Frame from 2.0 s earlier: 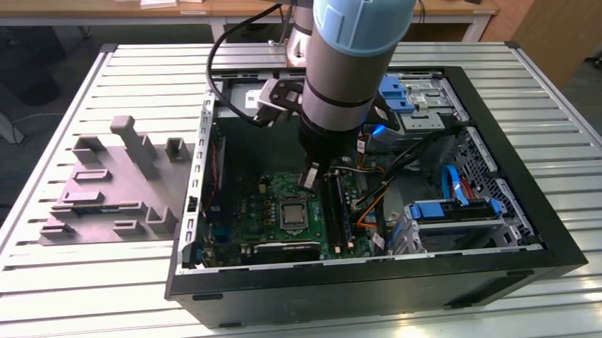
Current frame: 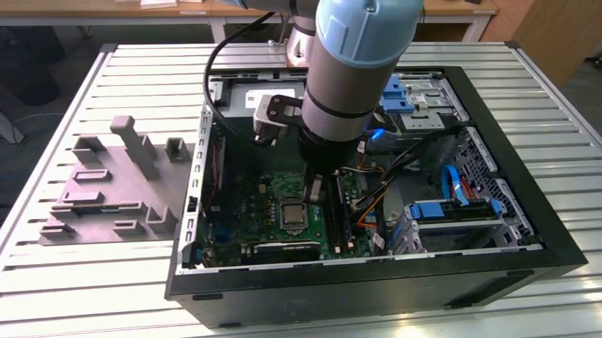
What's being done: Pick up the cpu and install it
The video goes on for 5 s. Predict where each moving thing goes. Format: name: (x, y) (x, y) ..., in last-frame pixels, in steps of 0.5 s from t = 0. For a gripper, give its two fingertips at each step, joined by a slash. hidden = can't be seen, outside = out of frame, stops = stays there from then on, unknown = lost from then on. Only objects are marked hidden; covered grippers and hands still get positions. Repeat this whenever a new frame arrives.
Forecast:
gripper: (313, 193)/(313, 194) (313, 197)/(313, 198) (313, 198)/(313, 199) (313, 199)/(313, 200) (313, 200)/(313, 200) (313, 200)/(313, 200) (316, 200)/(316, 200) (315, 201)/(315, 201) (315, 203)/(315, 204) (315, 206)/(315, 206) (315, 210)/(315, 210)

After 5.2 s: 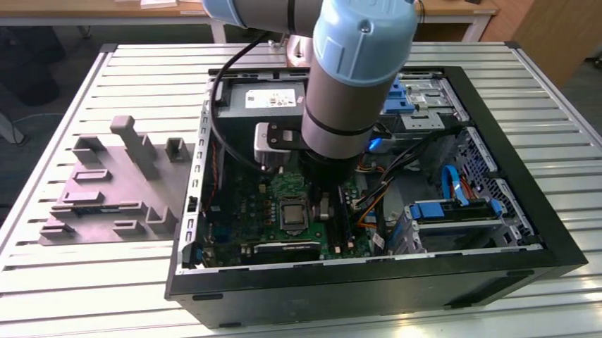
gripper: (315, 211)/(315, 211) (315, 214)/(315, 214) (315, 216)/(315, 216) (315, 217)/(315, 217) (316, 218)/(316, 218) (317, 218)/(317, 219) stops

